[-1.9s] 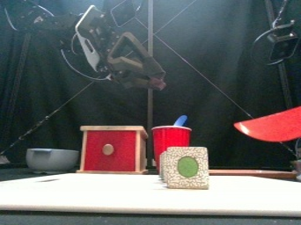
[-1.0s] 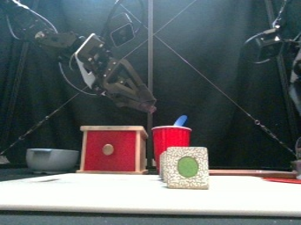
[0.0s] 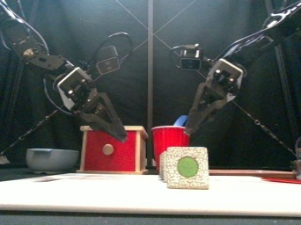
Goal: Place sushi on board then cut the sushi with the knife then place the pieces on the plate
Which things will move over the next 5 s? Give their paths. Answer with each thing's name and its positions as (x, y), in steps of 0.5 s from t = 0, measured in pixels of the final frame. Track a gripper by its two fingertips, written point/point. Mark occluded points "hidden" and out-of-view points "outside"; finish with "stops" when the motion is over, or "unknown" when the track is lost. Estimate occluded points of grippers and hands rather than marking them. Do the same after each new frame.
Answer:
sushi piece with red centre: (171, 166) (171, 166) (171, 166) (170, 166) (188, 142) (210, 143) (213, 153) (215, 163) (216, 166) stops
robot's left gripper: (119, 130)/(115, 123) (108, 139)/(103, 134) (105, 142)/(100, 138) (105, 145)/(99, 141) (104, 146)/(99, 141) (104, 148)/(98, 144) (105, 148)/(99, 144) (105, 148)/(99, 144) (106, 148)/(101, 144) stops
robot's right gripper: (190, 117)/(188, 126) (169, 133)/(171, 140) (168, 139)/(171, 146) (169, 155)/(171, 159) (185, 136)/(185, 140) (207, 137)/(210, 140) (211, 159)/(216, 161) (210, 153)/(218, 156) (201, 113)/(203, 122) (186, 118)/(184, 129) (180, 129)/(179, 137)

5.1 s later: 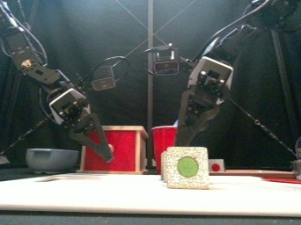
sushi piece with green centre: (174, 166) (187, 157) (200, 147) (225, 147) (236, 159) (238, 165) stops
robot's left gripper: (106, 147)/(102, 144) (106, 148)/(102, 144) (106, 148)/(102, 144) (106, 150)/(101, 147) (108, 151)/(104, 148) stops
robot's right gripper: (179, 133)/(178, 140) (174, 149)/(174, 153) (191, 141)/(190, 144) (228, 139)/(231, 142) (232, 158)/(238, 160) (222, 140)/(229, 143) (205, 94)/(201, 106) (192, 104)/(186, 119) (187, 125)/(181, 136) (184, 133)/(178, 142) (176, 148)/(174, 151)

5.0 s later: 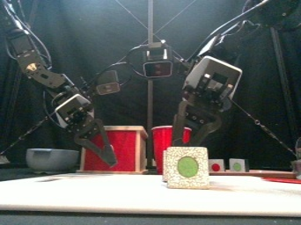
sushi piece with red centre: (179, 166) (220, 142) (251, 145) (261, 161) (264, 164) stops
sushi piece with green centre: (188, 168) (188, 168) (188, 168) (188, 168) (188, 168) (188, 168) (188, 167) (188, 167) (188, 166) (197, 149) (221, 132)
robot's right gripper: (177, 148)/(174, 151) (214, 132)/(215, 137) (245, 138)/(248, 140) (255, 154)/(260, 155) (254, 153)/(262, 156) (225, 98)/(227, 111) (226, 69)/(213, 97) (204, 98)/(190, 122) (186, 139)/(177, 151) (186, 133)/(184, 139) (215, 121)/(218, 125)

